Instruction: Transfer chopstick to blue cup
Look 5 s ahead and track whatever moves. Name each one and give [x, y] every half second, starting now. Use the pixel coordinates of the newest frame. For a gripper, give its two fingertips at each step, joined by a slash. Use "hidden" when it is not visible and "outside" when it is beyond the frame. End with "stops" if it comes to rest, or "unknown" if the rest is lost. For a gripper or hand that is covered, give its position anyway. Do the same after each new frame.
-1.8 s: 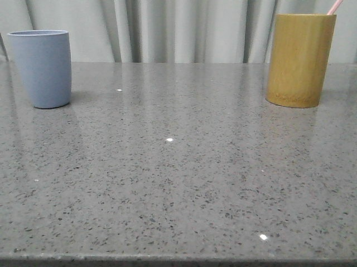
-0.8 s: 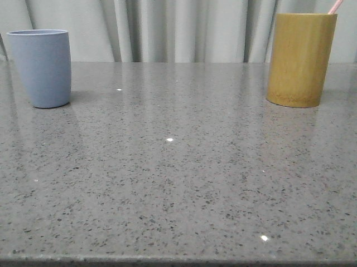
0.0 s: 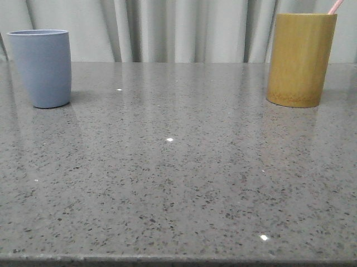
blue cup: [44, 68] [44, 68] [44, 68] [44, 68] [44, 68] [44, 68] [45, 67] [63, 49] [132, 14] [155, 49] [162, 67]
black gripper: outside outside outside outside outside outside [4, 49]/[38, 42] [13, 45]/[21, 41] outside [132, 46]/[140, 44] [134, 51]/[142, 48]

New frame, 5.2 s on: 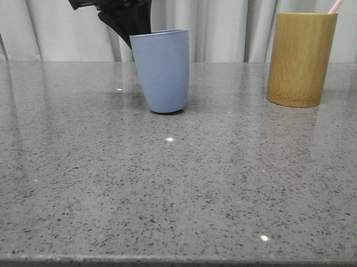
black gripper: [136, 54]/[143, 51] [131, 54]/[158, 48] [133, 32]/[170, 27] outside outside outside outside outside outside outside outside

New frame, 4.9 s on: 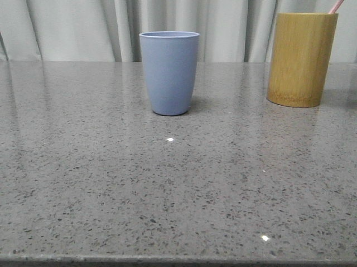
pink chopstick: [330, 15] [330, 15] [334, 14] [341, 7] hidden hidden hidden [180, 19] [183, 27] stops
bamboo holder: [301, 60] [301, 60] [306, 59] [311, 59] stops

